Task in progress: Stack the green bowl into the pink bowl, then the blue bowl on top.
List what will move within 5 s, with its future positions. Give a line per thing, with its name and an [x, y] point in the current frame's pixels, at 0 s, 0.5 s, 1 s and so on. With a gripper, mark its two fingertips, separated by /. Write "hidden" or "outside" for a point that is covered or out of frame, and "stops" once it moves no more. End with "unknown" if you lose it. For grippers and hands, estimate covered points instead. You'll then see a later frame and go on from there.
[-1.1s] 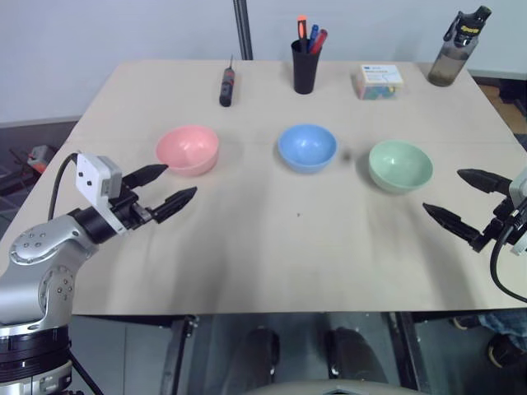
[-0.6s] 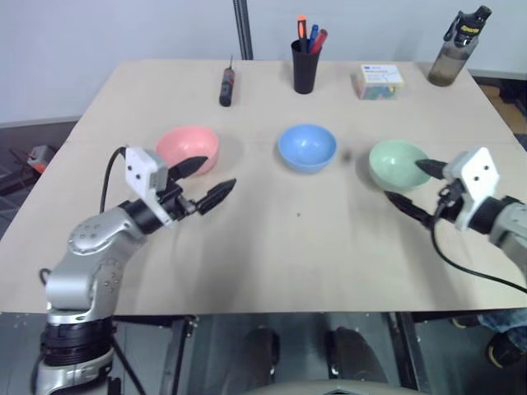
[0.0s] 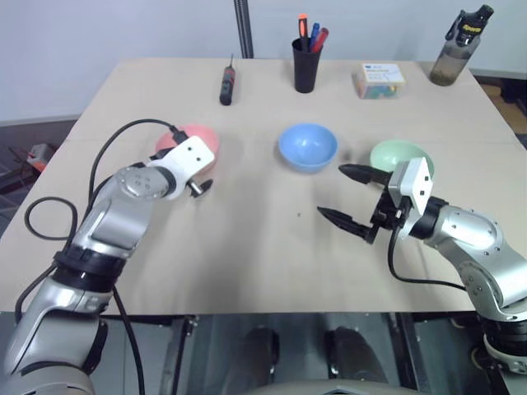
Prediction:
pink bowl: [188, 151] [227, 164] [275, 182] [295, 208] [295, 209] [295, 209] [295, 209] [293, 210] [287, 212] stops
green bowl: [400, 166] [400, 166] [400, 166] [400, 166] [400, 166] [394, 164] [311, 174] [290, 207] stops
left gripper: [186, 151]/[212, 180] [227, 177]/[242, 195] [274, 208]/[278, 215] [287, 216]/[283, 254] [260, 172]/[274, 213] [246, 167]/[268, 203] [240, 164]/[262, 197] [235, 168]/[257, 201] [219, 174]/[244, 205] [193, 164]/[227, 189] [191, 163]/[226, 187]
right gripper: [338, 167]/[317, 207] [350, 169]/[327, 208] [366, 172]/[341, 209] [372, 171]/[346, 206] [385, 167]/[361, 193] [370, 177]/[365, 182] [300, 196]/[295, 206] [291, 193]/[290, 224] [330, 140]/[325, 176] [304, 152]/[304, 173] [308, 164]/[307, 174]

